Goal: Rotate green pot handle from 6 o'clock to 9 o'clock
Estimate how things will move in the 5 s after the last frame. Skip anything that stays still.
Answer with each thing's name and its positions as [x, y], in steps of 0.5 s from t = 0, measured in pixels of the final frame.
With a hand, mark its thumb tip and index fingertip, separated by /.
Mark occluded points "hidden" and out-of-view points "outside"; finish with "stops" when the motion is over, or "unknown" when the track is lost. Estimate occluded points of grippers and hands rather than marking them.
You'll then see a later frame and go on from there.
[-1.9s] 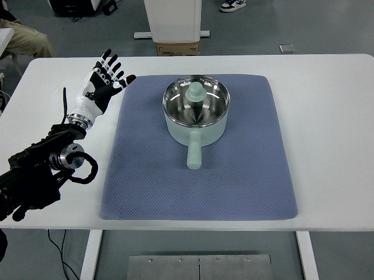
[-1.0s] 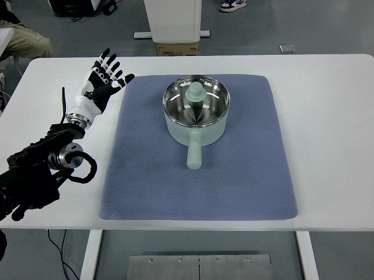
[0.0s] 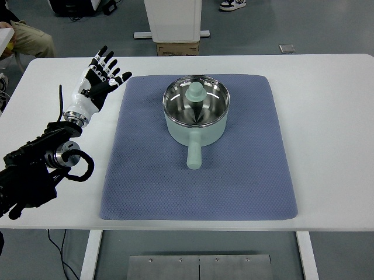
black and white robot hand: [130, 73]/[106, 47] [125, 67]/[102, 39] [137, 56]/[115, 18] [155, 52]/[137, 5] [176, 61]/[168, 0] [203, 73]/[217, 0] [215, 109]/[249, 33] [225, 144]/[276, 74] [224, 168]/[286, 113] [218, 179]/[282, 137] [212, 187]/[275, 154]

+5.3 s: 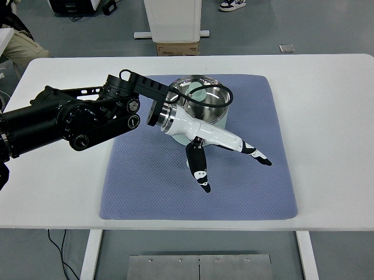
black and white robot hand: [209, 191]/[271, 164] [201, 195]/[261, 177] [192, 192]/[251, 180] [185, 186]/[244, 177] [179, 182]/[238, 176] [174, 179]/[232, 176] [168, 176]/[227, 175] [161, 175]/[220, 175] [153, 174]/[211, 175] [142, 170]/[201, 170] [132, 167]/[191, 166]

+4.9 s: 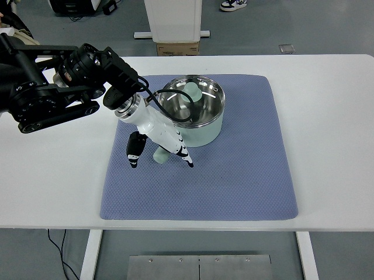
green pot with lid: [189, 114] [186, 113] [184, 112] [181, 111] [179, 109] [177, 108] stops
black and white robot hand: [134, 167]/[192, 166] [126, 166]/[184, 166] [116, 161]/[173, 162] [106, 157]/[163, 157] [99, 150]/[155, 148] [93, 143]/[148, 142] [94, 143]/[149, 143] [97, 146]/[152, 145] [116, 162]/[173, 159] [149, 182]/[209, 173] [195, 176]/[257, 146]

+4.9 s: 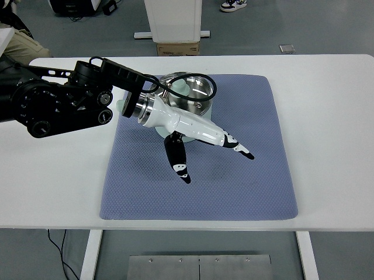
black and white robot hand: [189, 183]/[253, 158] [222, 144]/[276, 90] [220, 77]/[243, 10] [199, 48]/[201, 0] [173, 37]/[164, 0] [155, 40]/[138, 2] [144, 49]/[125, 13] [136, 59]/[114, 29] [129, 66]/[107, 44] [134, 75]/[111, 52] [132, 76]/[110, 52]

